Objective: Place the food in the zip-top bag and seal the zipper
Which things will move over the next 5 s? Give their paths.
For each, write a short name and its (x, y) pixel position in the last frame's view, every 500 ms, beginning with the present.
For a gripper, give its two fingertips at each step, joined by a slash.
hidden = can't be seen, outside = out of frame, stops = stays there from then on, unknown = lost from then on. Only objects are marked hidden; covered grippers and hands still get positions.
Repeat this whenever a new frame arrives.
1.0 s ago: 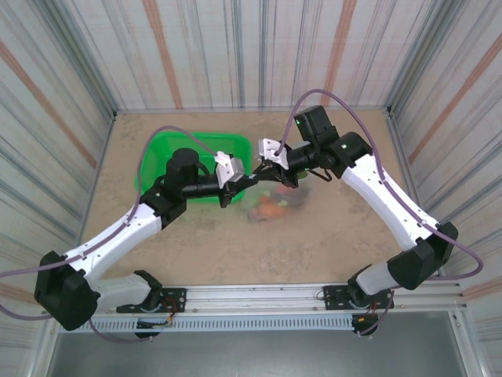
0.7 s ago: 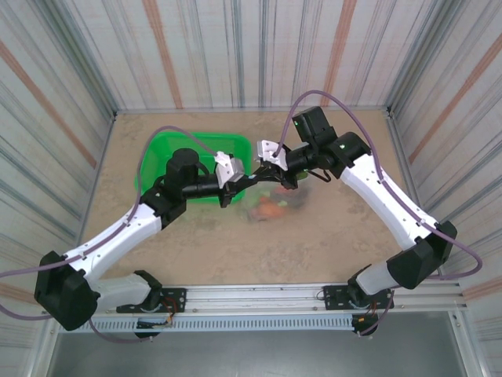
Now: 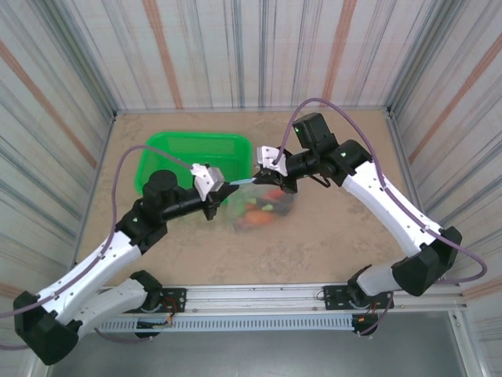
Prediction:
clear zip-top bag of food: (261, 203) (253, 204) (245, 205) (271, 221) (292, 218) (304, 196) stops
green plastic basket: (195, 167) (195, 167) (195, 167) (195, 167) (195, 167) (195, 167) (195, 167) (195, 160) (196, 145) stops
robot's left gripper: (237, 186)/(237, 186) (203, 183)/(204, 183) (197, 182)/(197, 182) (225, 205)/(225, 205) (257, 166)/(266, 173) (228, 138)/(253, 151) (183, 211)/(208, 212) (170, 221)/(197, 213) (165, 183)/(189, 178) (149, 193)/(176, 190) (155, 182)/(181, 184)
robot's right gripper: (256, 182)/(256, 180) (272, 182)/(273, 180) (295, 181)/(296, 179) (319, 202)/(321, 201) (331, 185)/(333, 184) (331, 161)/(347, 159) (307, 148)/(321, 144) (309, 157)/(329, 152) (317, 165)/(338, 161) (334, 183)/(353, 182) (344, 182)/(363, 185)

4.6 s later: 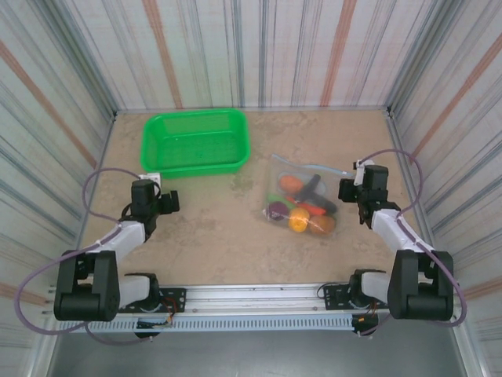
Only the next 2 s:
robot's left gripper: (149, 196)/(175, 194) (156, 182)/(182, 183) (154, 175)/(180, 176) stops
robot's right gripper: (340, 182)/(359, 183) (342, 177)/(360, 180) (332, 173)/(357, 175) stops

